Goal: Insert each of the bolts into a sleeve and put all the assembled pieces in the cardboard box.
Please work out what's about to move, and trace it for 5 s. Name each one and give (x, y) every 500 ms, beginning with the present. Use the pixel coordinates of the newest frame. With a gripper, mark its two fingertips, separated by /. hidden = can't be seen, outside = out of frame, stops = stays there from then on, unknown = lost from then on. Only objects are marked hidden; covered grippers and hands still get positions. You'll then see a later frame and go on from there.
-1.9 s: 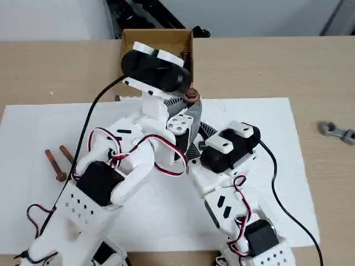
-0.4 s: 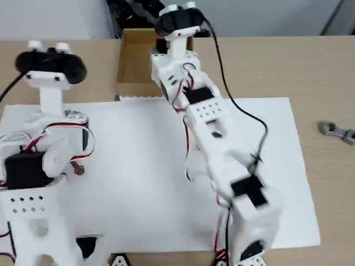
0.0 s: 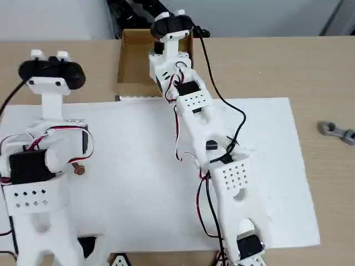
copper bolt: hidden (170, 62) hidden (135, 77) stops
left gripper: (60, 130)/(75, 129) (59, 127)/(75, 126) (59, 127)/(75, 126) (57, 127)/(73, 126) (45, 141)/(61, 137) (43, 141)/(57, 130) (42, 140)/(55, 129) (41, 140)/(53, 130) (41, 145)/(51, 136) (42, 149)/(49, 143) (37, 147)/(43, 142)
right gripper: (161, 58)/(170, 55) (165, 64)/(174, 61) (161, 63)/(177, 59) (163, 58)/(181, 55) (174, 58)/(191, 57) (191, 63)/(211, 62) (220, 104)/(241, 105) (244, 139)/(266, 141) (245, 147)/(266, 150) (245, 156)/(267, 158) (246, 161)/(267, 163)

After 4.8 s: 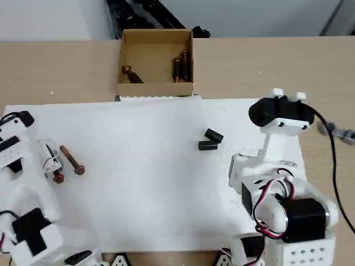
copper bolt: (54, 167) hidden hidden hidden (46, 148) (57, 162) (59, 165) (58, 165) (57, 167) stops
left gripper: (42, 152)/(48, 147) (30, 140)/(36, 136) (17, 129)/(24, 124) (20, 133)/(25, 134) (33, 149)/(36, 157) (45, 164)/(48, 171) (49, 167)/(55, 178) (45, 165)/(59, 178) (38, 164)/(58, 169) (32, 164)/(57, 161) (34, 166)/(56, 161)

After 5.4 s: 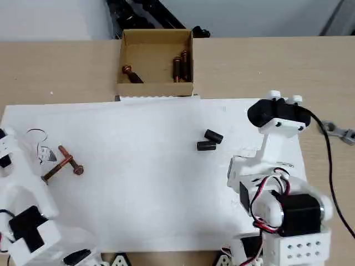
copper bolt: (57, 169) (59, 168) (61, 167) (43, 157) (25, 147) hidden hidden hidden hidden (37, 156) (40, 161)
left gripper: (35, 168)/(56, 161) (42, 170)/(55, 163) (48, 172)/(53, 165) (30, 158)/(36, 151) (13, 143)/(19, 138) (14, 125)/(21, 122) (35, 151)/(44, 155) (32, 136)/(41, 135) (20, 115)/(29, 112) (27, 139)/(36, 137) (34, 158)/(44, 157)
right gripper: (244, 162)/(266, 165) (244, 162)/(266, 165) (244, 162)/(266, 165) (244, 162)/(266, 165) (244, 162)/(266, 165) (244, 162)/(266, 165) (244, 162)/(266, 165) (242, 163)/(264, 166) (224, 157)/(243, 157) (220, 146)/(234, 136) (219, 142)/(228, 128)

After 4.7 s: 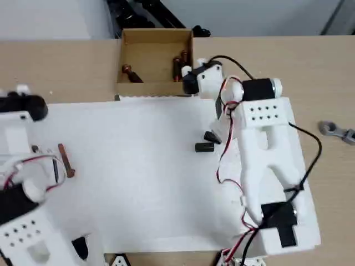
copper bolt: (37, 156) (41, 164) (44, 168) (44, 168) (44, 168) (44, 168) (44, 168) (42, 165) (41, 151) (41, 136) hidden
black sleeve: (205, 147) (205, 147) (205, 147) (205, 147) (201, 152) (191, 161) (172, 180) (165, 187) stops
left gripper: (31, 153)/(41, 152) (36, 161)/(46, 160) (39, 166)/(49, 165) (39, 166)/(49, 165) (39, 166)/(49, 165) (39, 166)/(49, 165) (39, 166)/(49, 165) (36, 162)/(46, 161) (33, 145)/(44, 143) (39, 111)/(50, 109) (53, 88)/(65, 86)
right gripper: (220, 140)/(231, 127) (219, 144)/(226, 129) (218, 146)/(222, 129) (215, 145)/(220, 129) (213, 144)/(219, 130) (213, 144)/(219, 131) (213, 143)/(219, 132) (219, 131)/(225, 123) (233, 114)/(243, 107) (227, 109)/(240, 104) (194, 115)/(207, 108)

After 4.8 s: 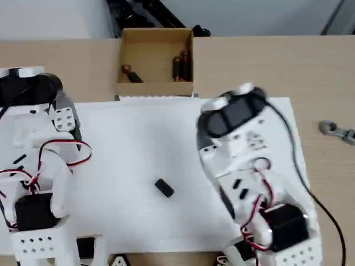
copper bolt: hidden hidden (81, 96) (104, 95) (134, 91) (164, 88) (180, 90) (184, 93) (185, 92) (184, 90) (179, 87)
black sleeve: hidden hidden (185, 106) (188, 124) (186, 125) (184, 126) (183, 127) hidden (183, 126) stops
left gripper: (48, 90)/(60, 89) (59, 85)/(72, 82) (72, 80)/(86, 75) (97, 77)/(112, 71) (127, 73)/(143, 69) (158, 69)/(174, 67) (175, 70)/(192, 71) (179, 75)/(196, 76) (180, 73)/(196, 75) (179, 71)/(196, 72) (174, 69)/(190, 68)
right gripper: (200, 117)/(211, 111) (186, 112)/(200, 105) (176, 112)/(192, 104) (179, 129)/(194, 122) (177, 132)/(192, 122) (175, 134)/(189, 123) stops

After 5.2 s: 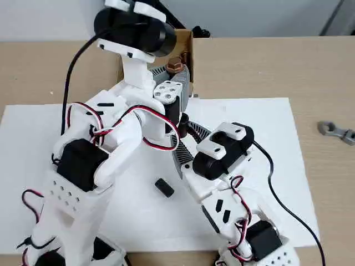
copper bolt: (176, 85) (180, 88) (180, 90) (181, 93) (181, 93) (181, 92) (183, 90) (183, 90) (185, 93) (186, 98) (187, 101)
left gripper: (170, 67)/(186, 66) (174, 70)/(191, 68) (174, 73)/(191, 71) (176, 76)/(192, 75) (175, 83)/(207, 85) (176, 89)/(209, 94) (178, 84)/(209, 89) (179, 79)/(197, 84) (179, 80)/(197, 84) (179, 81)/(201, 86) (179, 82)/(204, 87)
right gripper: (174, 134)/(188, 122) (174, 134)/(188, 122) (174, 134)/(187, 122) (174, 134)/(187, 122) (174, 135)/(187, 123) (175, 134)/(188, 123) (176, 132)/(190, 121) (177, 131)/(191, 120) (178, 130)/(192, 119) (179, 129)/(193, 117) (180, 129)/(195, 116)

